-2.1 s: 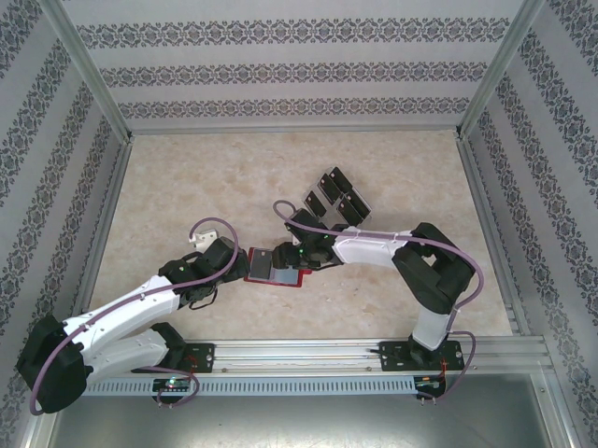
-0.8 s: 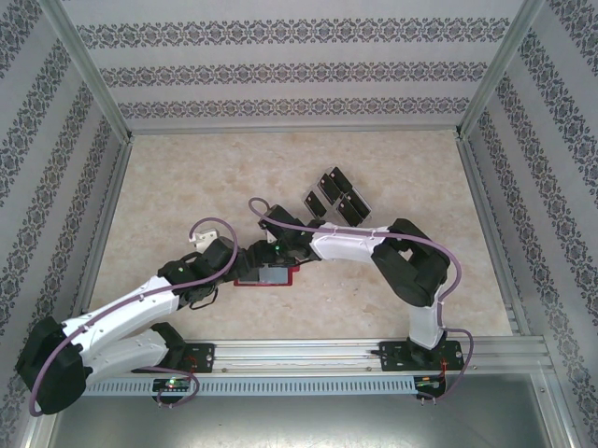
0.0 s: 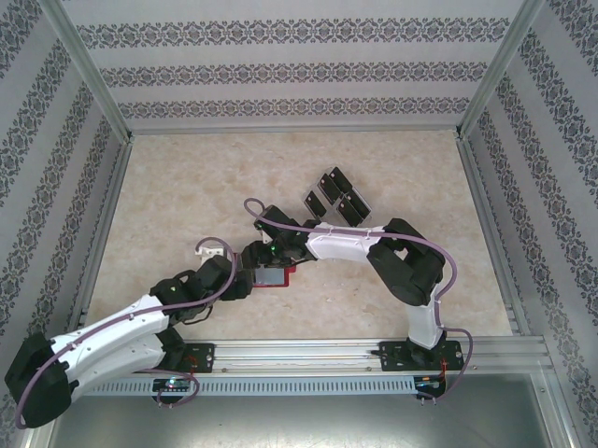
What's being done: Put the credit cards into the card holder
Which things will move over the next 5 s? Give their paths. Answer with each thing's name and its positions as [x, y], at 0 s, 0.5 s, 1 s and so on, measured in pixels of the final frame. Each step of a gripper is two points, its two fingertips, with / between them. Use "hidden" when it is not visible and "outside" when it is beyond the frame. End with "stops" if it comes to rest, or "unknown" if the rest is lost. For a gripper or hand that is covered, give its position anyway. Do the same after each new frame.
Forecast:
robot's left gripper: [212, 279]/[245, 278] [223, 282]/[255, 286] [222, 284]/[255, 290] [219, 281]/[252, 285] [217, 277]/[251, 280] [216, 277]/[250, 278] [216, 277]/[250, 278] [216, 277]/[249, 278] [206, 270]/[241, 268] [191, 270]/[226, 265] [192, 268]/[226, 261]
robot's right gripper: [246, 264]/[263, 263] [246, 264]/[262, 264] [246, 264]/[262, 264] [245, 264]/[262, 264] [244, 261]/[261, 261] [256, 244]/[273, 246] [264, 256]/[281, 258] [261, 259]/[278, 260] [247, 259]/[264, 260] [230, 260]/[247, 261] [259, 216]/[276, 218]

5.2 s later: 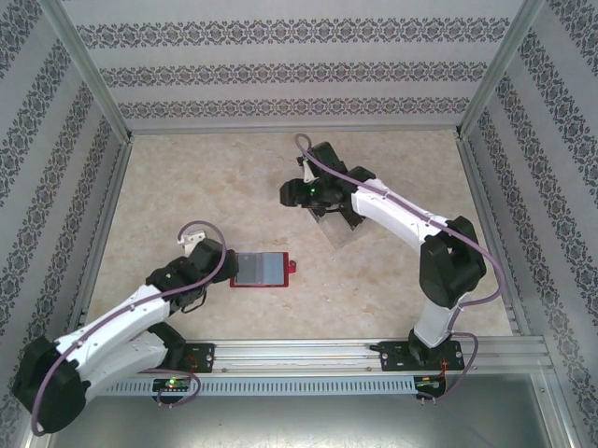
black credit card: [315, 204] [315, 204] [315, 204] [315, 203] [311, 198] [304, 187] [283, 245] [275, 258] [270, 263] [266, 266] [262, 267]
robot's left gripper: [195, 266]/[228, 258] [215, 258]/[247, 252] [215, 258]/[247, 252] [215, 257]/[247, 252] [215, 258]/[246, 253] [212, 262]/[245, 261] [211, 267]/[244, 268] [205, 269]/[238, 270] stops
robot's right gripper: [283, 199]/[300, 200] [314, 202]/[324, 198] [315, 203]/[323, 200] [317, 203]/[320, 201] [316, 201]/[316, 201] [309, 178]/[309, 178] [286, 246]/[286, 246] [280, 256]/[280, 256] [273, 259]/[273, 259] [271, 265]/[271, 265] [267, 264]/[267, 265]

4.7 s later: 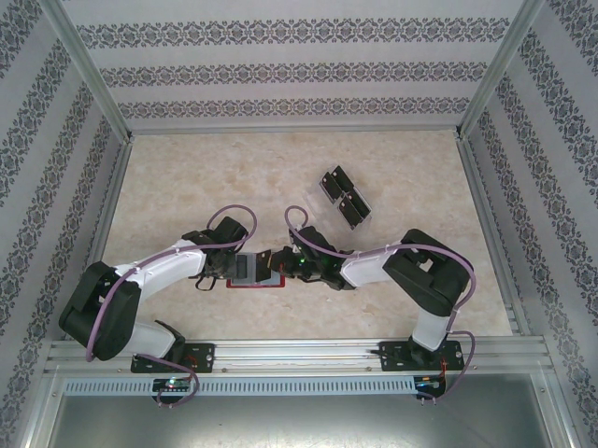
black credit card: [264, 266] [260, 267] [258, 267] [260, 269] [264, 270] [264, 270] [264, 269] [260, 269] [253, 269] [248, 270] [248, 270]
robot's left gripper: [203, 270]/[237, 270] [203, 270]/[237, 271] [203, 270]/[236, 270] [203, 268]/[237, 267] [211, 258]/[245, 256] [235, 262]/[268, 265] [244, 266]/[276, 269] [239, 264]/[272, 267] [230, 265]/[263, 268] [223, 266]/[256, 267] [222, 261]/[256, 261]
robot's right gripper: [269, 264]/[270, 264] [265, 266]/[266, 266] [266, 267]/[266, 268] [256, 262]/[265, 267] [268, 261]/[281, 265] [288, 273]/[288, 273] stops

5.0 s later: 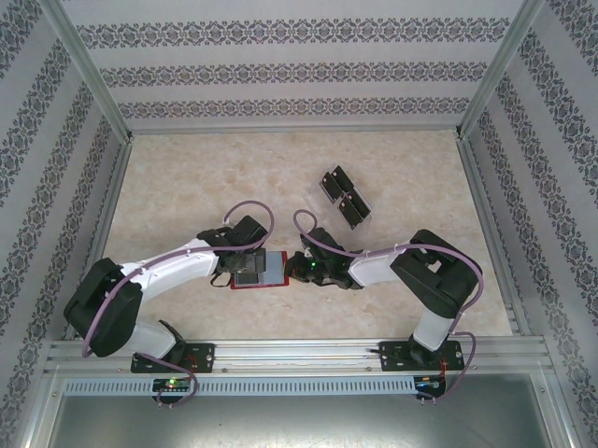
red card holder: [260, 270] [265, 269] [266, 269] [266, 269] [266, 269] [266, 269] [265, 269] [269, 267] [279, 265] [286, 265] [287, 265]
robot's left gripper: [222, 261]/[256, 261] [224, 263]/[258, 263] [226, 258]/[258, 256] [230, 260]/[259, 255] [232, 261]/[261, 255] [234, 263]/[262, 257] [236, 265]/[263, 258] [244, 256]/[270, 249] [265, 256]/[291, 252] [283, 257]/[309, 254] [291, 259]/[318, 256]
robot's right gripper: [286, 270]/[286, 270] [292, 272]/[293, 272] [291, 259]/[293, 260] [308, 261]/[325, 261] [304, 262]/[321, 261] [305, 263]/[310, 262] [306, 263]/[307, 263] [305, 263]/[306, 263] [304, 259]/[313, 259] [320, 244]/[333, 245] [329, 254]/[341, 256]

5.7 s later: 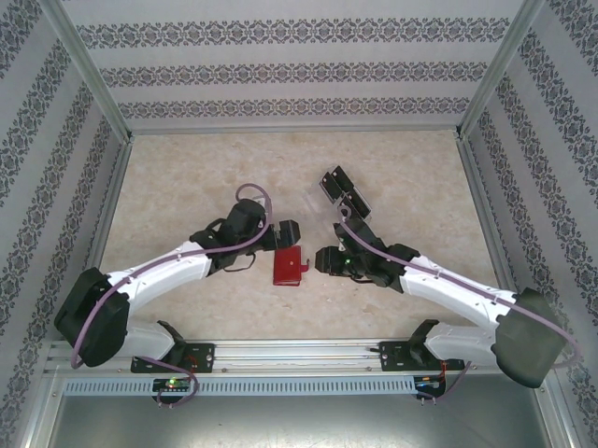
robot's left gripper: [267, 235]/[296, 231] [251, 232]/[281, 236] [257, 235]/[286, 241] [250, 245]/[280, 251] [240, 259]/[271, 261] [239, 267]/[270, 265] [247, 264]/[277, 260] [245, 261]/[276, 258] [244, 261]/[275, 259] [244, 261]/[275, 259] [235, 254]/[267, 255]
robot's right gripper: [318, 261]/[328, 263] [304, 267]/[312, 267] [290, 275]/[295, 275] [285, 278]/[291, 278] [286, 280]/[291, 280] [285, 280]/[290, 280] [285, 280]/[290, 280] [285, 280]/[290, 280] [285, 279]/[292, 278] [302, 250]/[314, 250] [305, 257]/[318, 258]

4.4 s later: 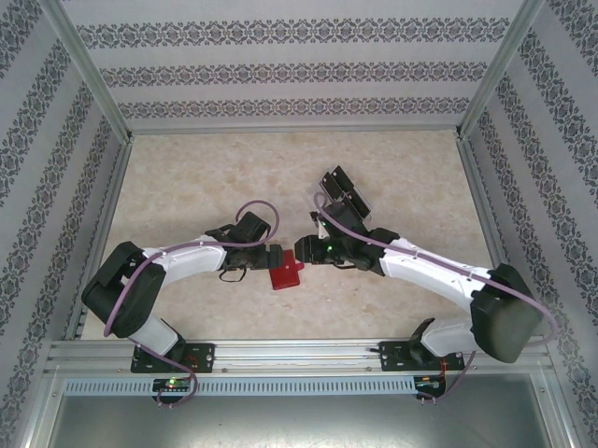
robot's right gripper: [297, 252]/[307, 252] [305, 257]/[319, 257] [297, 255]/[311, 254] [298, 253]/[304, 253] [299, 253]/[299, 253] [288, 260]/[288, 260] [284, 264]/[284, 264] [283, 264]/[283, 264] [281, 266]/[282, 266] [280, 266]/[280, 266] [272, 258]/[290, 257]

